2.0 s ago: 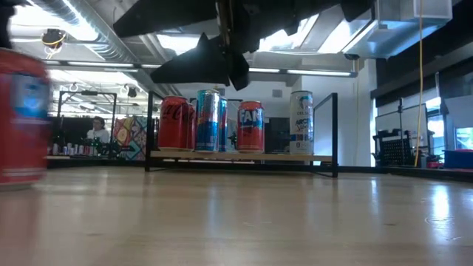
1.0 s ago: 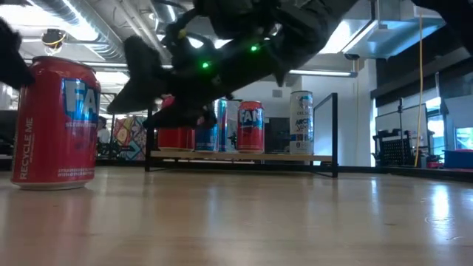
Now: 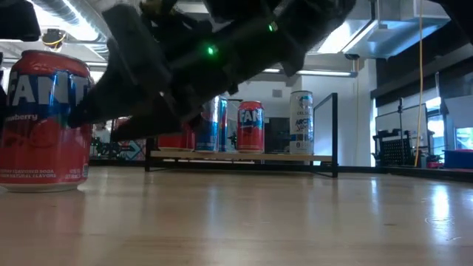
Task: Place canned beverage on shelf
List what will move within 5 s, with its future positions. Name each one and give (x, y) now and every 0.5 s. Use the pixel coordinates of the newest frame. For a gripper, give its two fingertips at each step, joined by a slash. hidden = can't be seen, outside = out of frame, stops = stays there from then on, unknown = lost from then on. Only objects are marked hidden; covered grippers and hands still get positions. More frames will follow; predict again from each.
red strawberry Fanta can: (46, 122) (46, 122) (46, 122) (46, 122) (47, 122) (47, 122) (114, 110) (182, 98) (233, 88) (244, 104) (250, 120)
robot's left gripper: (18, 131)/(24, 134) outside outside outside outside outside outside outside (36, 2)/outside (62, 11)/outside (73, 17)/outside
robot's right gripper: (78, 121)/(115, 136) (58, 15)/(98, 47) (42, 2)/(93, 41) (23, 25)/(76, 58) (18, 79)/(72, 98) (30, 91)/(70, 104) outside/(129, 18) (185, 54)/(191, 63) (225, 77)/(227, 87) (233, 92)/(240, 98) (241, 108)/(248, 111)

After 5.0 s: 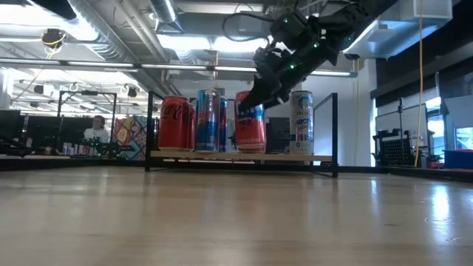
robot's left gripper: (73, 17)/outside (79, 21)/outside (79, 21)/outside (73, 23)/outside (80, 19)/outside (84, 18)/outside (92, 14)/outside stops
robot's right gripper: (241, 108)/(248, 111) (241, 115)/(248, 117) (243, 115)/(253, 115) (263, 43)/(267, 57) (373, 22)/(376, 39) (428, 35)/(438, 53) outside/(472, 65) outside outside outside outside

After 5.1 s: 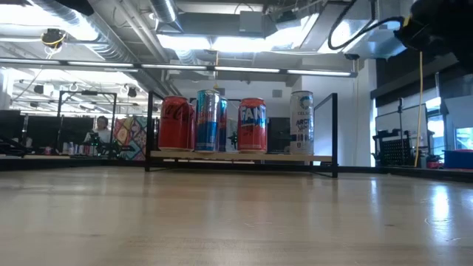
white Celsius can: hidden (471, 115) (471, 115) hidden hidden hidden hidden (369, 94) (368, 107) (368, 113) (368, 113)
robot's right gripper: outside (460, 80)/outside (447, 82)/(458, 92) outside outside outside (427, 38)/(419, 66) (406, 70)/(367, 81) (411, 39)/(349, 63) outside/(391, 18) (333, 10)/(369, 34)

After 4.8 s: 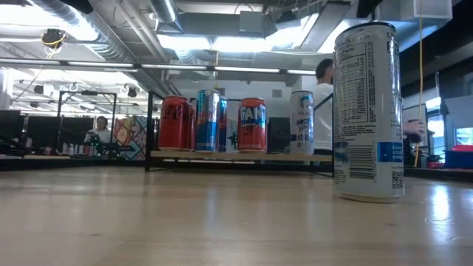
white Celsius can: (368, 113) (368, 113) (368, 110) (369, 98) (357, 100) (345, 103) (336, 105) (336, 105) (336, 105) (333, 105) (328, 105)
robot's left gripper: (89, 11)/outside (89, 11)/outside (90, 11)/outside (90, 11)/outside (93, 8)/outside (94, 6)/outside (94, 3)/outside outside stops
robot's right gripper: outside/(359, 17) (338, 35)/(373, 55) (352, 71)/(371, 82) (390, 27)/(348, 48) outside/(305, 7) (381, 21)/(301, 36) outside outside outside/(362, 31) outside/(321, 41) (308, 17)/(332, 69)

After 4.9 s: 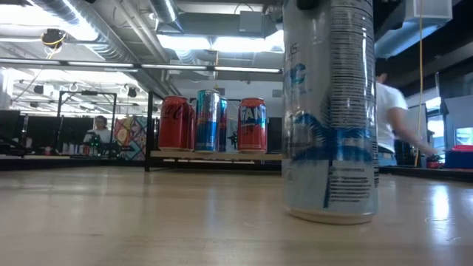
white Celsius can: (330, 106) (323, 103) (312, 100) (306, 104) (307, 105) (307, 106) (304, 85) (301, 74) (297, 80) (293, 85) (298, 103)
robot's right gripper: (303, 11)/(334, 71) (346, 8)/(317, 48) (338, 40)/(290, 61) outside/(294, 37) outside/(319, 29) (281, 23)/(314, 59) (291, 47)/(301, 65) (301, 19)/(305, 32) (298, 50)/(298, 55) (290, 62)/(289, 67) (298, 88)/(296, 91)

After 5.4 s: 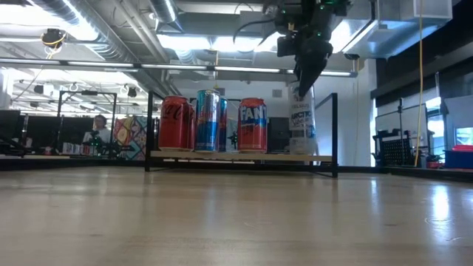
robot's left gripper: outside outside outside outside outside outside outside (196, 11)/(196, 10) (188, 10)/(188, 9) (167, 43)/(167, 43) (136, 60)/(136, 60)
robot's right gripper: (300, 95)/(298, 99) (303, 99)/(300, 102) (307, 102)/(303, 105) (309, 87)/(306, 91) (268, 23)/(279, 49) outside outside outside (389, 27)/(389, 28) (396, 46)/(395, 47) (390, 62)/(389, 63)

